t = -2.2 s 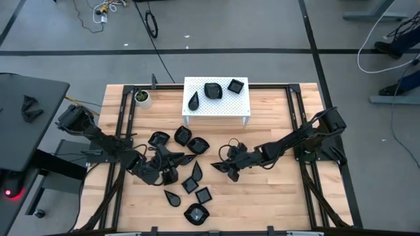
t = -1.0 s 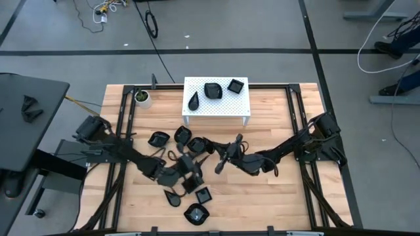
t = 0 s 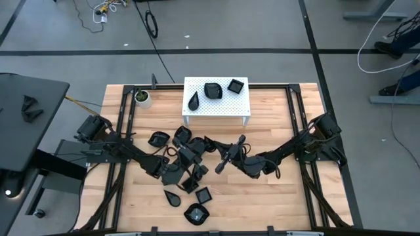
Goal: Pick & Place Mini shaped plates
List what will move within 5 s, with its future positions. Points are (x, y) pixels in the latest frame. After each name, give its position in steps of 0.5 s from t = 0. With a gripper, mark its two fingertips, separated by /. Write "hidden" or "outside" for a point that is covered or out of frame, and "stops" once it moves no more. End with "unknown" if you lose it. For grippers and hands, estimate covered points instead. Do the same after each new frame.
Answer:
black teardrop dish: (209, 144) (206, 145) (197, 113) (193, 99) stops
black leaf-shaped dish: (159, 139) (159, 139) (159, 139) (159, 139) (159, 139) (159, 139) (159, 139) (159, 139) (159, 139) (168, 146) (184, 157)
robot's left gripper: (203, 138)/(207, 142) (204, 140)/(204, 140) (194, 107)/(194, 107) (192, 94)/(192, 94) (193, 95)/(193, 95) (189, 94)/(192, 96) (175, 116)/(177, 118) (149, 141)/(153, 143) (150, 138)/(156, 140) (155, 141)/(155, 141) (174, 155)/(174, 155)
robot's right gripper: (214, 142)/(214, 142) (213, 147)/(215, 144) (217, 155)/(220, 150) (213, 157)/(215, 152) (213, 156)/(215, 152) (213, 157)/(215, 152) (213, 158)/(215, 153) (213, 157)/(215, 153) (213, 157)/(215, 153) (213, 157)/(215, 153) (207, 169)/(208, 163)

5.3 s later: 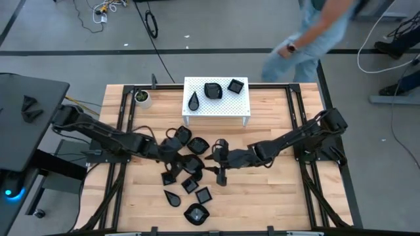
black leaf-shaped dish: (193, 164) (196, 164) (200, 163) (207, 137) (212, 88) (213, 89) (211, 93) stops
robot's left gripper: (186, 159)/(186, 159) (195, 160)/(195, 160) (195, 158)/(196, 161) (192, 146)/(194, 153) (189, 148)/(193, 154) (190, 149)/(194, 155) (190, 150)/(194, 156) (190, 151)/(194, 157) (189, 158)/(192, 164) (184, 160)/(188, 166) (184, 159)/(188, 165)
robot's right gripper: (204, 168)/(205, 159) (202, 161)/(204, 154) (202, 157)/(202, 157) (209, 123)/(209, 123) (217, 84)/(217, 84) (216, 83)/(218, 83) (205, 104)/(209, 97) (229, 133)/(232, 127) (217, 175)/(218, 171) (204, 192)/(202, 187) (205, 190)/(204, 187)

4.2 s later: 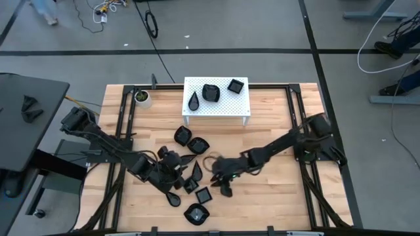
black square dish: (203, 195) (203, 195) (204, 195) (209, 191) (220, 149) (236, 86) stops
robot's right gripper: (211, 185)/(211, 181) (205, 191)/(203, 187) (205, 190)/(204, 187) (208, 187)/(208, 187) (225, 136)/(225, 136) (244, 84)/(244, 84) (243, 85)/(243, 85) (245, 84)/(246, 83) (244, 76)/(246, 74) (251, 80)/(253, 79) (239, 88)/(240, 87)

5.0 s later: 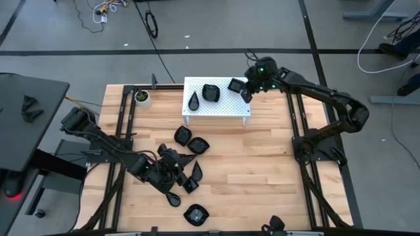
black square dish: hidden hidden hidden (169, 177) (169, 177) (169, 177) (171, 176) (191, 168) (204, 159) (205, 159) (210, 158)
robot's left gripper: (186, 155)/(190, 160) (186, 155)/(190, 160) (193, 170)/(195, 177) (165, 186)/(167, 190) (158, 170)/(164, 175) (165, 168)/(169, 173) (168, 172)/(169, 172) (187, 164)/(188, 164) (200, 154)/(200, 155) (201, 154)/(201, 154) (203, 151)/(205, 154)
robot's right gripper: (239, 88)/(240, 87) (221, 121)/(221, 121) (226, 184)/(226, 184) (219, 181)/(219, 180) (218, 178)/(218, 178) (217, 176)/(217, 176) (217, 176)/(217, 176) (219, 165)/(219, 161) (211, 162)/(212, 154) (209, 158)/(210, 154) (212, 156)/(212, 155)

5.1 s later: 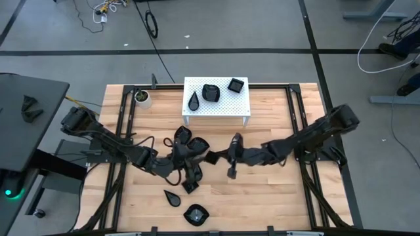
black square dish: (211, 157) (224, 120) (236, 82) (237, 83) (238, 83) (237, 84) (235, 85) (235, 86) (241, 86) stops
robot's right gripper: (216, 153)/(216, 153) (243, 93)/(243, 93) (239, 78)/(239, 78) (242, 79)/(243, 78) (238, 76)/(241, 73) (239, 78)/(239, 78) (235, 78)/(236, 78) (225, 83)/(225, 83) (234, 85)/(234, 84) (238, 92)/(240, 86) (238, 91)/(239, 90)

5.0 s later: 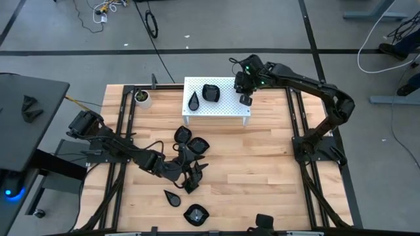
robot's left gripper: (205, 157)/(208, 164) (205, 157)/(208, 164) (205, 157)/(208, 164) (205, 157)/(208, 164) (205, 157)/(208, 164) (205, 157)/(208, 164) (205, 157)/(208, 164) (195, 160)/(198, 166) (181, 161)/(186, 167) stops
robot's right gripper: (238, 91)/(239, 90) (236, 91)/(236, 91) (239, 89)/(239, 89) (238, 91)/(238, 87) (237, 94)/(238, 91) (238, 89)/(238, 88) (236, 92)/(238, 86) (218, 140)/(218, 131) (206, 160)/(204, 154) (204, 152)/(203, 149) (208, 157)/(208, 157)

